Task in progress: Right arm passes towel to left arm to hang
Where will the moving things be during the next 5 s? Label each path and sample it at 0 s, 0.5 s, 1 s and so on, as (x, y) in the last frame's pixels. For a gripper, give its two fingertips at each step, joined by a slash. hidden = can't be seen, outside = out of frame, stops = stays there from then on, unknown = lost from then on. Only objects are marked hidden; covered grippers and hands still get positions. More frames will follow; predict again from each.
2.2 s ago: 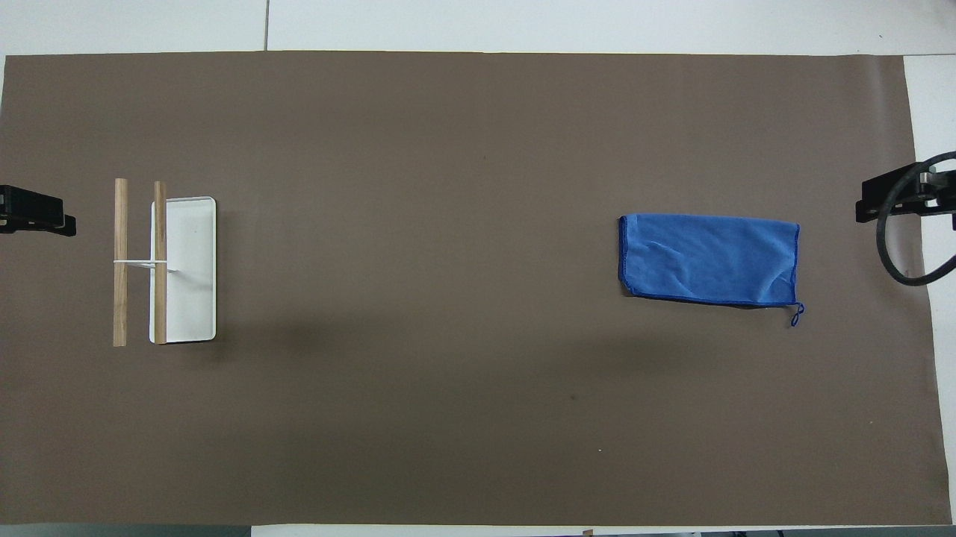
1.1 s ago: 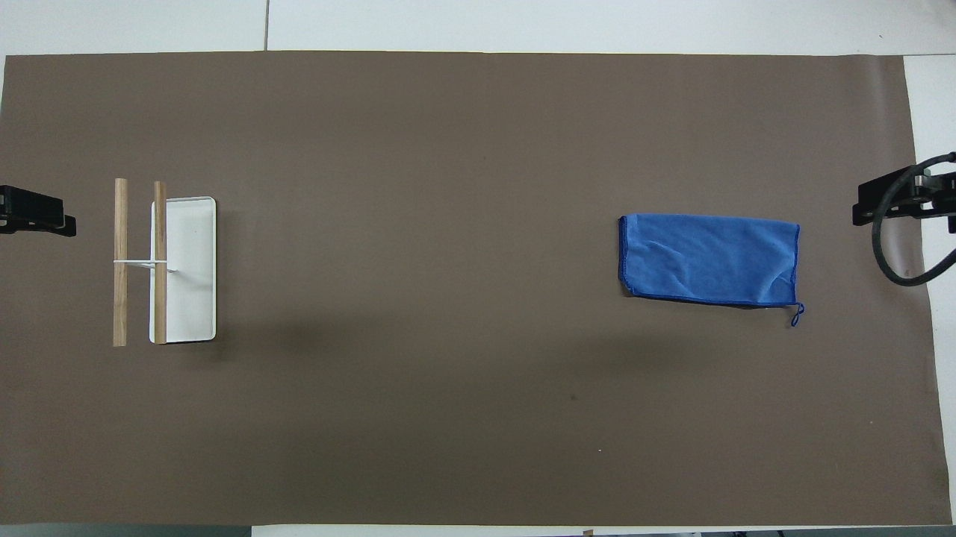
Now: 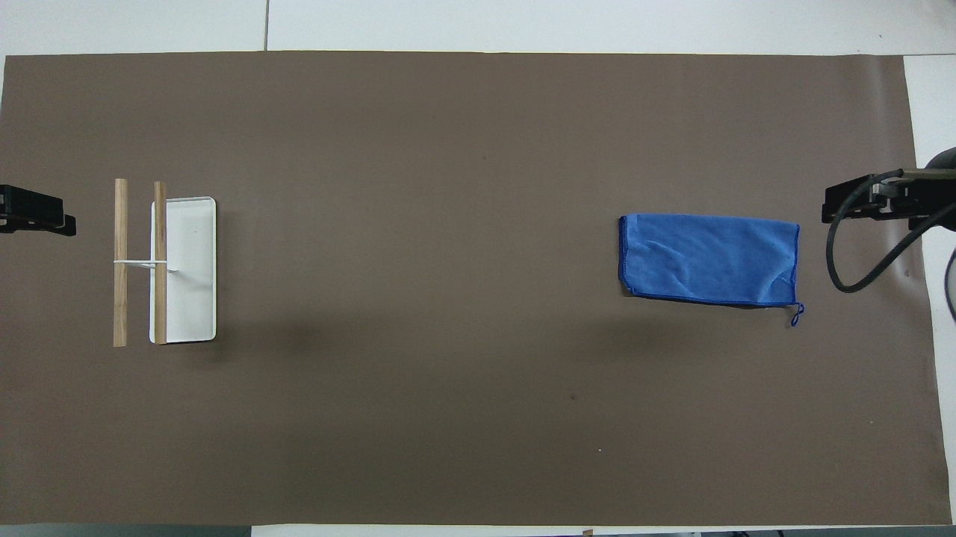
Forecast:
blue towel: (710, 260) (710, 260) (710, 260) (710, 260) (706, 256) (679, 236) (585, 201) (425, 179) (317, 187) (281, 200) (265, 206)
robot's left gripper: (67, 227)/outside (67, 227)/outside (67, 227)/outside (67, 227)/outside (67, 227)/outside (67, 227)/outside (71, 230)/outside (77, 236)/outside (114, 220)/(48, 249) (212, 192)/(172, 248) (258, 191)/(245, 262)
robot's right gripper: (913, 220)/(831, 213) (827, 248)/(764, 241) (783, 258)/(728, 251) (767, 268)/(718, 263) (737, 268)/(726, 267) (720, 237)/(717, 237) (604, 198)/(601, 197) (441, 161)/(439, 158) (335, 163)/(334, 159) (290, 180)/(290, 176) (282, 185)/(283, 181)

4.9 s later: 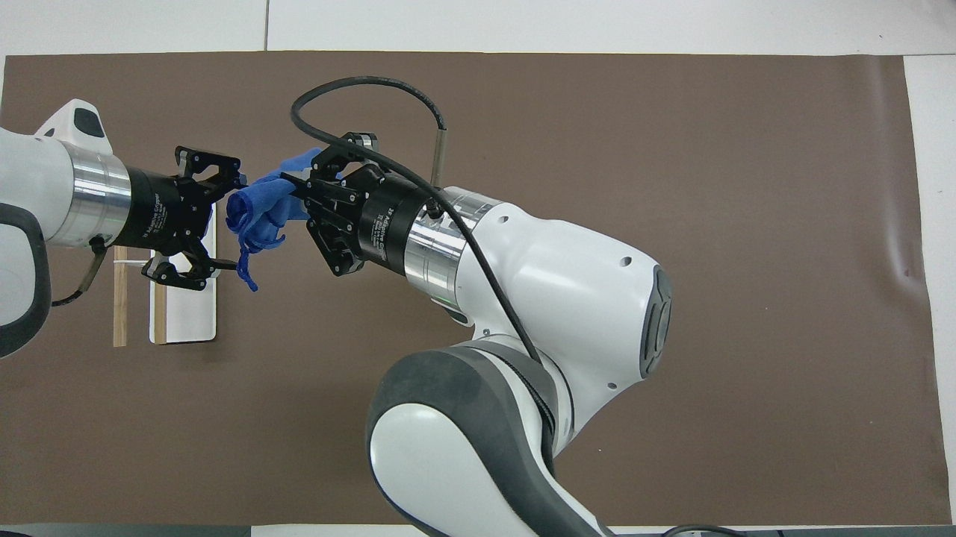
blue towel: (267, 204) (258, 212) (258, 208) (256, 204) (255, 194) (216, 183) (218, 199) (179, 215) (122, 223) (113, 232) (126, 238)
robot's left gripper: (255, 192)/(234, 260) (264, 209)/(262, 279) (265, 206)/(271, 258) (265, 205)/(266, 208) (254, 188)/(255, 190) (202, 165)/(203, 168) (167, 162)/(167, 164) (132, 177)/(132, 180) (29, 212)/(30, 215) (27, 219)/(29, 221) (39, 245)/(41, 247)
robot's right gripper: (288, 180)/(288, 176) (279, 188)/(279, 184) (278, 188)/(278, 184) (278, 188)/(278, 184) (279, 188)/(279, 184) (330, 187)/(320, 121) (514, 161)/(470, 109) (675, 159)/(611, 143) (838, 189)/(761, 178) outside/(873, 222) (950, 243)/(862, 234)

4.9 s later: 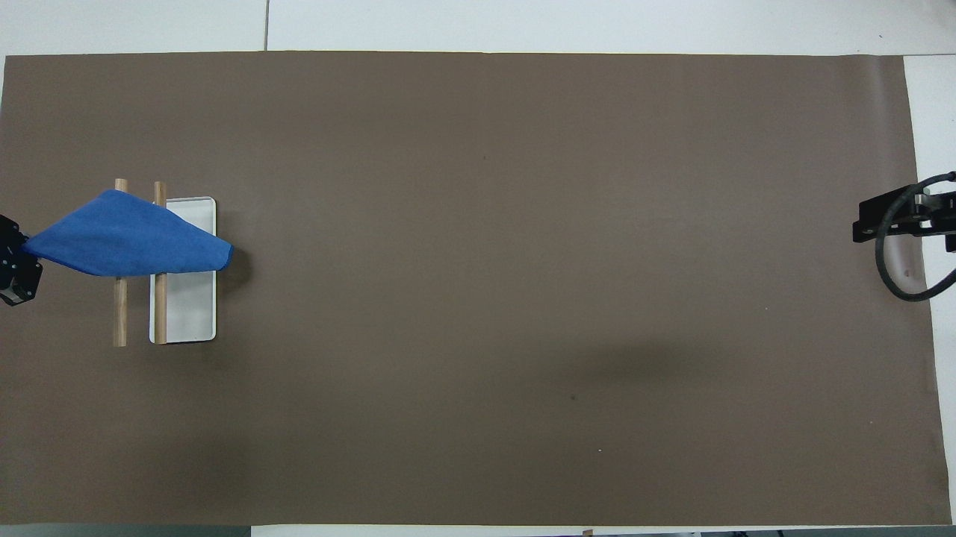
blue towel: (126, 237) (132, 240) (147, 241) stops
robot's left gripper: (39, 241)/(40, 243) (50, 256)/(52, 258) (24, 227)/(47, 261) outside/(9, 214) (33, 70)/(42, 148) (49, 55)/(32, 127) (88, 118)/(25, 157) (107, 190)/(27, 204) (109, 213)/(28, 222) (101, 220)/(20, 228) (100, 220)/(19, 228)

